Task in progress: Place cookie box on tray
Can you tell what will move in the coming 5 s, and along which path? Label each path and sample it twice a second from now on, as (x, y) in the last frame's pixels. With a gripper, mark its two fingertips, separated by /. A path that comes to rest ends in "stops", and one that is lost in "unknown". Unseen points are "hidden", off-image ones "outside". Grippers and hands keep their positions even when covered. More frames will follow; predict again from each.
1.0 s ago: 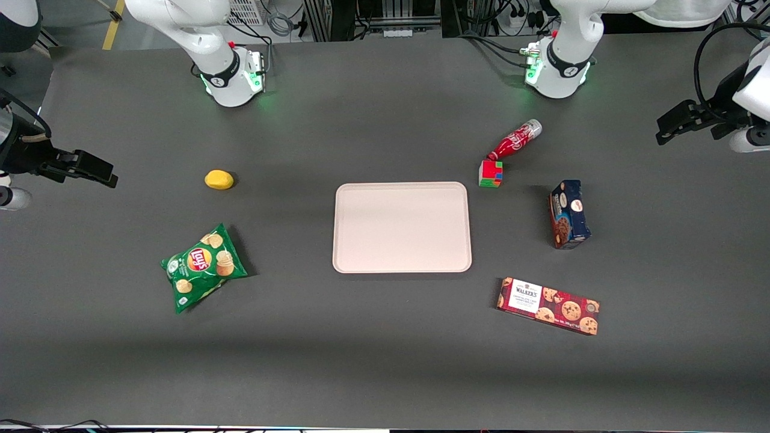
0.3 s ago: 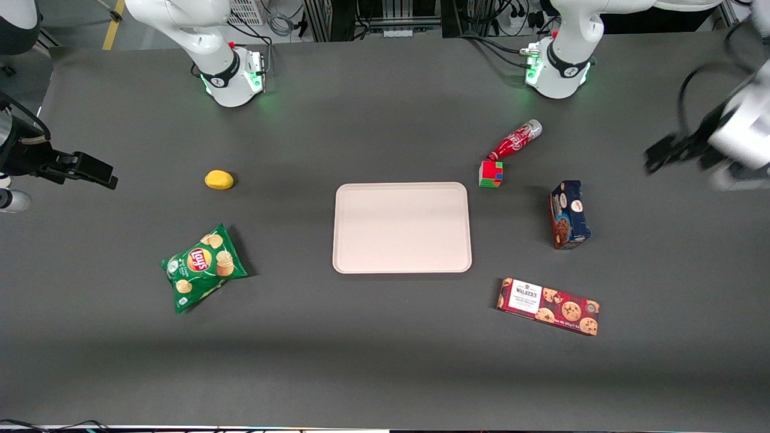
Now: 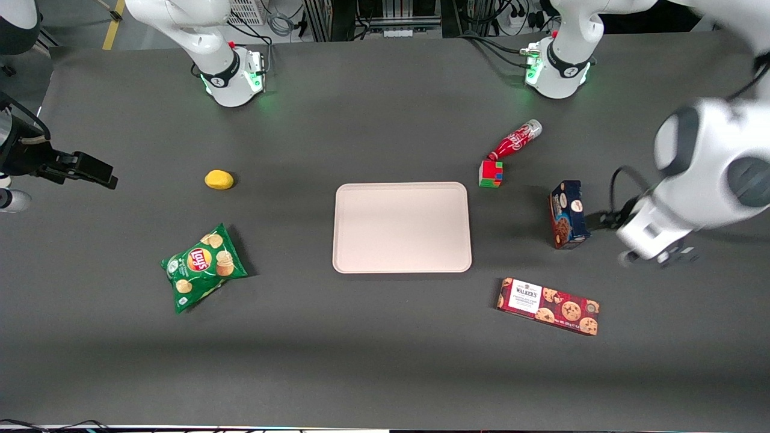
blue cookie box: (569, 214) (569, 214) (569, 214) (571, 214) (577, 219) (571, 213) (524, 194) (469, 205) (458, 221) stops
right gripper: (585, 216)/(587, 232) (582, 225)/(585, 238) (573, 213)/(575, 230) (564, 208)/(567, 224) (571, 210)/(574, 227) (565, 200)/(570, 217) (514, 182)/(518, 200) (459, 196)/(461, 210) (447, 211)/(450, 225) (463, 202)/(466, 218) (529, 176)/(533, 192)

